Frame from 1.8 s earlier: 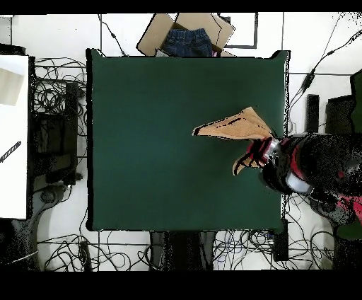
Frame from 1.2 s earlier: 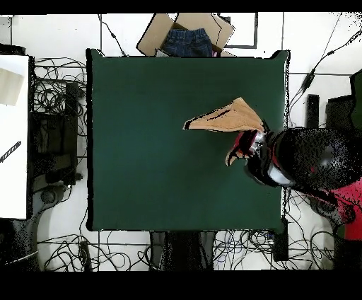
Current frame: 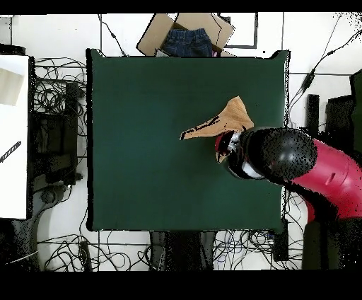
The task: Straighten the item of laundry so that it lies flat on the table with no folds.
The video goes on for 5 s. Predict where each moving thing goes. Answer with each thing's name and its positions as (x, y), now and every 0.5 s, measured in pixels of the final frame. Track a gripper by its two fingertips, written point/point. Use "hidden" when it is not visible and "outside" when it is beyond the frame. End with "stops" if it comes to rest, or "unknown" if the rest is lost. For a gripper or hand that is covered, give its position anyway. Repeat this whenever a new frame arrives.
tan towel: (224, 127) (222, 127) (218, 127) (215, 126) (214, 127) (213, 127) (213, 128) (215, 128) (212, 123) (207, 119) (203, 120)
gripper: (236, 145)/(236, 145) (227, 145)/(227, 145) (213, 140)/(213, 140) (203, 137)/(203, 137) (194, 140)/(194, 140) (198, 144)/(198, 144) (217, 150)/(217, 150) (235, 142)/(236, 142) (234, 132)/(234, 132) (216, 125)/(216, 125) (195, 128)/(195, 128)

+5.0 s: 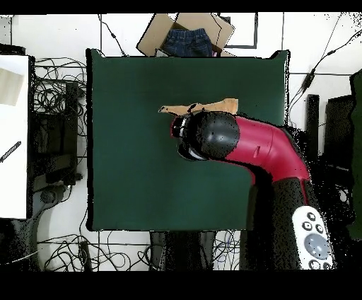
tan towel: (203, 119) (203, 125) (203, 127) (202, 129) (202, 130) (201, 131) (198, 133) (196, 135) stops
gripper: (194, 129)/(194, 129) (185, 141)/(185, 141) (182, 141)/(183, 141) (176, 142)/(188, 144) (173, 141)/(185, 143) (161, 146)/(173, 149) (130, 154)/(142, 158) (129, 155)/(140, 159) (168, 142)/(178, 149) (177, 134)/(186, 140) (165, 136)/(174, 141)

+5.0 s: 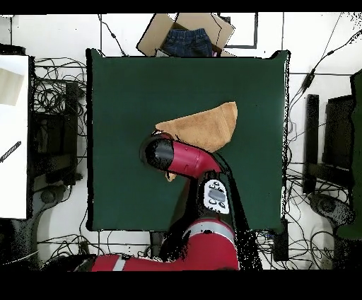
gripper: (164, 136)/(173, 141) (170, 131)/(179, 137) (174, 123)/(183, 128) (171, 123)/(180, 128) (171, 123)/(180, 128) (169, 123)/(178, 128) (146, 124)/(156, 129) (161, 118)/(171, 123) (179, 116)/(188, 122) (170, 120)/(179, 125) (161, 121)/(171, 125)

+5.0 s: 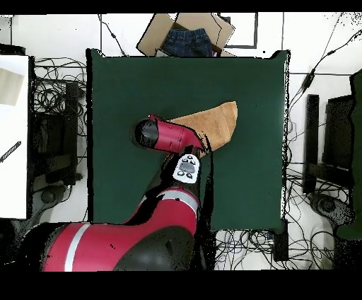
tan towel: (195, 135) (195, 135) (195, 135) (195, 135) (195, 135) (195, 135) (193, 134) (190, 133) (190, 133) (188, 133) (184, 132)
gripper: (161, 121)/(171, 125) (164, 120)/(173, 125) (163, 116)/(172, 121) (157, 117)/(166, 122) (161, 117)/(171, 122) (167, 119)/(176, 124) (156, 120)/(165, 124) (153, 120)/(162, 125) (155, 120)/(164, 124) (150, 121)/(160, 125) (143, 121)/(153, 124)

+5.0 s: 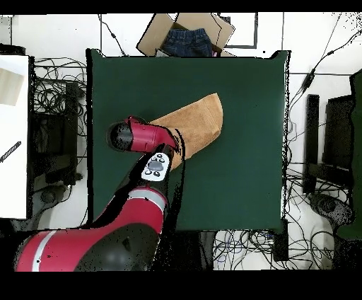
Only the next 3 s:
gripper: (144, 121)/(153, 125) (143, 120)/(152, 124) (142, 119)/(151, 124) (142, 119)/(150, 124) (142, 118)/(150, 124) (142, 118)/(148, 125) (141, 117)/(146, 126)

